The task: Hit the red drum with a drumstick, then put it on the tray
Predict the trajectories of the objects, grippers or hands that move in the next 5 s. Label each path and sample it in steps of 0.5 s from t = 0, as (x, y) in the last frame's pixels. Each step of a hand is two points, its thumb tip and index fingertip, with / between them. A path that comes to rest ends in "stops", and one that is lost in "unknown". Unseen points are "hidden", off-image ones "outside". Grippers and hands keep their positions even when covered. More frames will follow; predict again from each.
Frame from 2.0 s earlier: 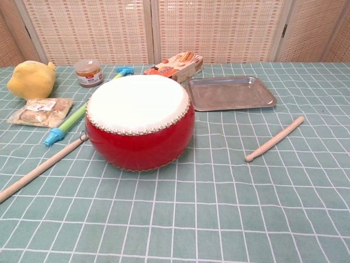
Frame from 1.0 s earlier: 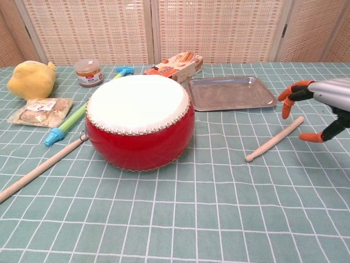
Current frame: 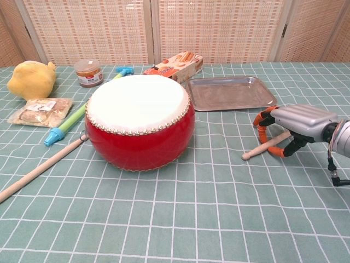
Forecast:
wooden drumstick: (274, 141) (267, 109) (276, 79) (273, 89) (282, 102) (265, 101) (255, 108) (255, 105) (253, 86) (234, 71) (219, 67)
right robot hand: (269, 148)/(264, 142) (266, 110)/(261, 103) (278, 72)/(266, 70) (273, 79)/(268, 75) (260, 88)/(254, 82) (238, 103)/(233, 98) (225, 107)/(229, 103) (226, 101)/(236, 100) (226, 95)/(236, 92) (214, 90)/(221, 83) (205, 87)/(209, 80)

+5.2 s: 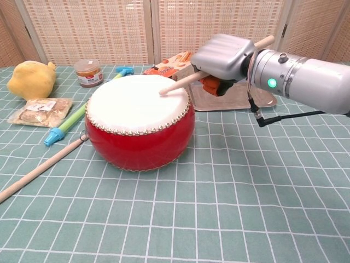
wooden drumstick: (217, 66) (216, 62) (211, 55) (212, 64) (211, 71) (209, 70) (206, 57) (204, 56) (205, 71) (216, 66) (243, 57)
right robot hand: (203, 87)/(207, 80) (202, 81)/(206, 76) (196, 75)/(200, 69) (197, 84)/(201, 77) (198, 90)/(202, 84) (195, 88)/(199, 82) (190, 77)/(195, 70) (189, 76)/(193, 69) (191, 90)/(195, 83) (202, 84)/(207, 77) (231, 73)/(236, 66)

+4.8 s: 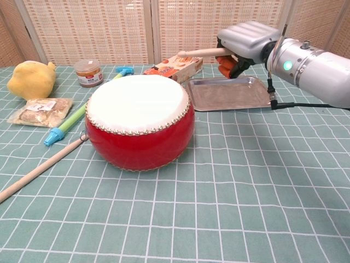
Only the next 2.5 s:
wooden drumstick: (232, 51) (248, 67) (246, 83) (241, 97) (244, 90) (242, 96)
right robot hand: (219, 68)/(224, 61) (236, 78)/(240, 70) (235, 88)/(232, 70) (236, 98)/(223, 61) (234, 89)/(220, 47) (271, 83)/(254, 41)

